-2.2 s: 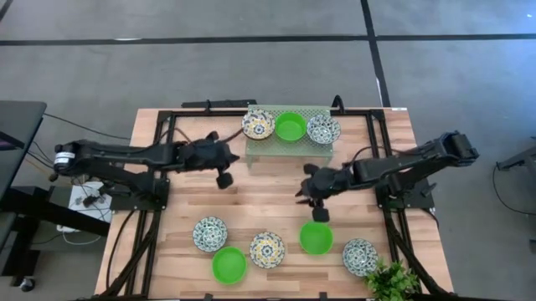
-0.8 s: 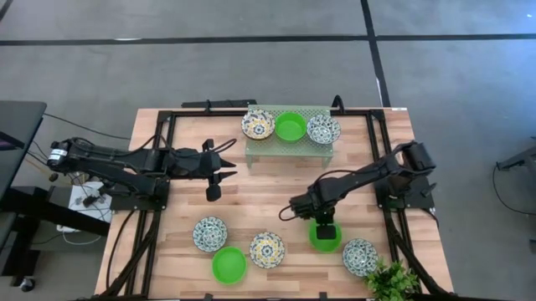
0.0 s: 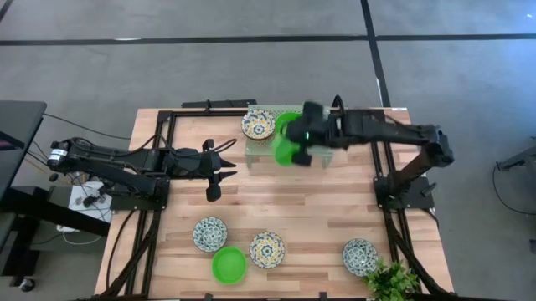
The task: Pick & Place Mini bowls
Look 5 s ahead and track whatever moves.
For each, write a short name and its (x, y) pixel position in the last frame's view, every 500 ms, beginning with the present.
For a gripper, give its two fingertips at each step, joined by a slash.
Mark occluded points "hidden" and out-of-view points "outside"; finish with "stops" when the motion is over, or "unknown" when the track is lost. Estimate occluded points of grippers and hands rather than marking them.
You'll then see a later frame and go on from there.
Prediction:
green plastic bowl: (287, 148) (292, 118) (295, 121) (294, 125) (293, 129) (293, 129) (293, 128) (292, 128) (292, 130) stops
robot's right gripper: (292, 132)/(292, 131) (299, 105)/(299, 105) (300, 109)/(300, 108) (297, 113)/(297, 111) (295, 112)/(296, 109) (298, 113)/(299, 109) (295, 115)/(296, 112) (295, 110)/(295, 110) (293, 113)/(293, 113) (294, 116)/(295, 115) (293, 118)/(294, 115)

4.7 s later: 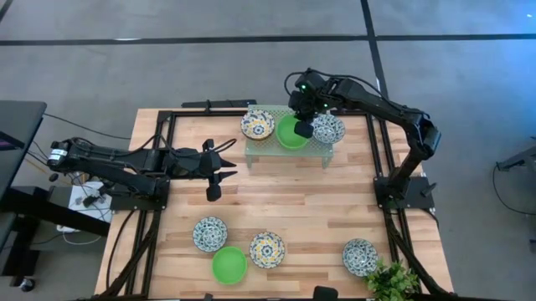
robot's right gripper: (294, 118)/(295, 116) (294, 119)/(295, 116) (295, 115)/(295, 115) (297, 117)/(297, 117) (295, 119)/(295, 119) (295, 119)/(296, 117) (308, 143)/(309, 140) (313, 186)/(312, 183) (340, 206)/(340, 202) (350, 235)/(349, 232) (354, 247)/(353, 243)

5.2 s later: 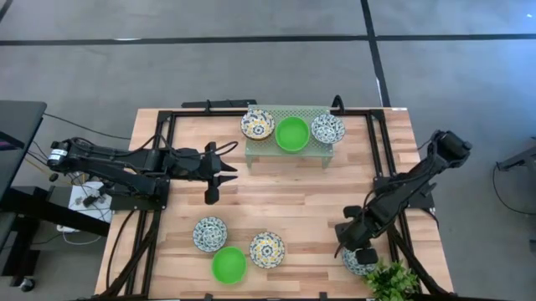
blue and white patterned bowl: (360, 257) (360, 258) (359, 259) (352, 237) (338, 190) (327, 142) (330, 130) (329, 130) stops
robot's right gripper: (354, 246)/(353, 242) (355, 242)/(355, 239) (354, 243)/(353, 240) (347, 236)/(346, 235) (335, 196)/(335, 196) (338, 131)/(338, 130) (344, 124)/(344, 124) (341, 124)/(343, 123) stops

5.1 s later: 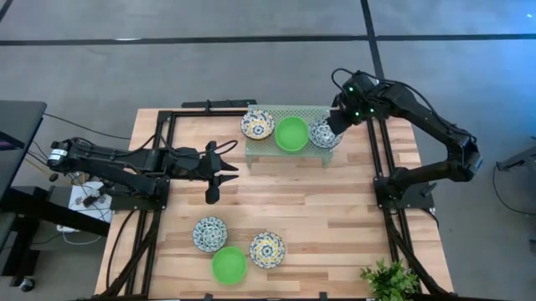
robot's left gripper: (238, 170)/(238, 176) (238, 170)/(238, 176) (238, 170)/(238, 176) (238, 170)/(238, 176) (236, 181)/(236, 187) (219, 216)/(218, 221) (217, 215)/(217, 220) (219, 215)/(219, 220) stops
robot's right gripper: (337, 122)/(338, 121) (334, 119)/(335, 118) (322, 115)/(324, 112) (307, 162)/(308, 158) (290, 208)/(290, 204) (286, 223)/(287, 219) (275, 216)/(276, 212) (276, 221)/(277, 217) (276, 225)/(276, 214) (272, 230)/(274, 221) (271, 233)/(273, 224)

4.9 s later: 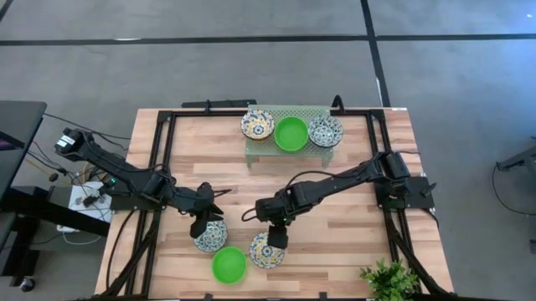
blue and white patterned bowl: (210, 234) (210, 234) (211, 230) (212, 231) (211, 232) (211, 232) (211, 232) (225, 225) (232, 218) (235, 214) (248, 207)
robot's left gripper: (223, 214)/(223, 219) (218, 219)/(217, 224) (213, 217)/(212, 222) (213, 219)/(213, 220) (217, 219)/(217, 219) (220, 211)/(219, 219) (214, 214)/(214, 220) (226, 208)/(226, 209) (232, 202)/(232, 202) (233, 197)/(233, 198) (235, 192)/(236, 197)
robot's right gripper: (272, 234)/(273, 225) (271, 234)/(272, 225) (272, 231)/(273, 222) (253, 236)/(249, 227) (243, 238)/(237, 228) (242, 237)/(237, 228) (242, 237)/(237, 227) (244, 236)/(239, 226) (249, 232)/(243, 224) (246, 228)/(244, 225) (249, 224)/(248, 224)

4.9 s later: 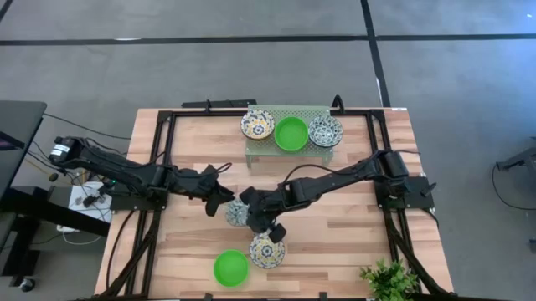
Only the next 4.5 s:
blue and white patterned bowl: (242, 212) (271, 183) (300, 154) (329, 125) (327, 126) stops
robot's right gripper: (248, 224)/(247, 224) (257, 212)/(257, 212) (306, 168)/(306, 168) (320, 135)/(320, 135) (317, 134)/(317, 134) (314, 137)/(315, 134) (309, 140)/(310, 137) (303, 172)/(304, 168) (294, 202)/(294, 198) (284, 204)/(283, 200)

